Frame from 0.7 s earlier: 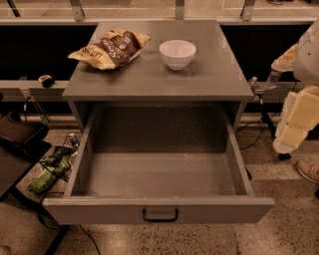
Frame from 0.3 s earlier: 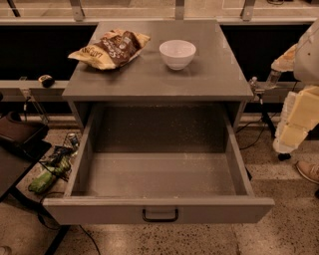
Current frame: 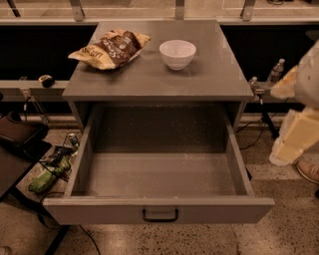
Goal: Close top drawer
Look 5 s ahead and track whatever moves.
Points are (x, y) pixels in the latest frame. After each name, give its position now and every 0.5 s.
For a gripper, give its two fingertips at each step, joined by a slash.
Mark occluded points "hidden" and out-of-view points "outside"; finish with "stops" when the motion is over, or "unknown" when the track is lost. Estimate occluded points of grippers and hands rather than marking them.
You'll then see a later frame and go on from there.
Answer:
gray drawer with black handle: (159, 163) (159, 163) (159, 163) (159, 163) (159, 163) (159, 163) (159, 163) (159, 161) (159, 154) (159, 147) (159, 135)
robot gripper with yellow fingers: (272, 93)/(275, 161) (275, 182)/(278, 203) (269, 233)/(272, 236) (261, 253)/(263, 253) (258, 253)/(260, 253) (234, 238)/(235, 242) (220, 223)/(221, 227) (208, 213)/(209, 217) (201, 201)/(202, 204) (200, 194)/(201, 198) (191, 173)/(192, 176)

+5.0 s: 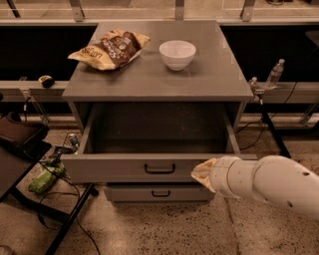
gray drawer with black handle: (159, 135) (159, 133) (159, 131) (159, 127) (159, 122) (160, 118) (159, 116) (159, 114) stops
robot gripper with yellow fingers: (191, 173)/(192, 176) (191, 169)/(193, 173) (191, 166)/(193, 169) (192, 162)/(194, 165) (193, 156)/(194, 159) (192, 149)/(193, 152) (192, 146)/(193, 149) (194, 143)/(193, 151) (197, 138)/(190, 162) (198, 138)/(189, 166) (195, 144)/(192, 157)

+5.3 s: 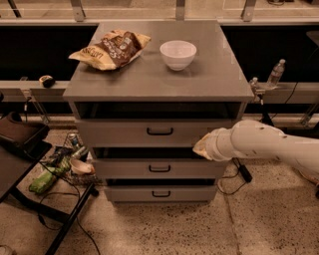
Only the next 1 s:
robot gripper with yellow fingers: (193, 148)/(194, 151) (207, 145)/(207, 148) (220, 141)/(221, 145)

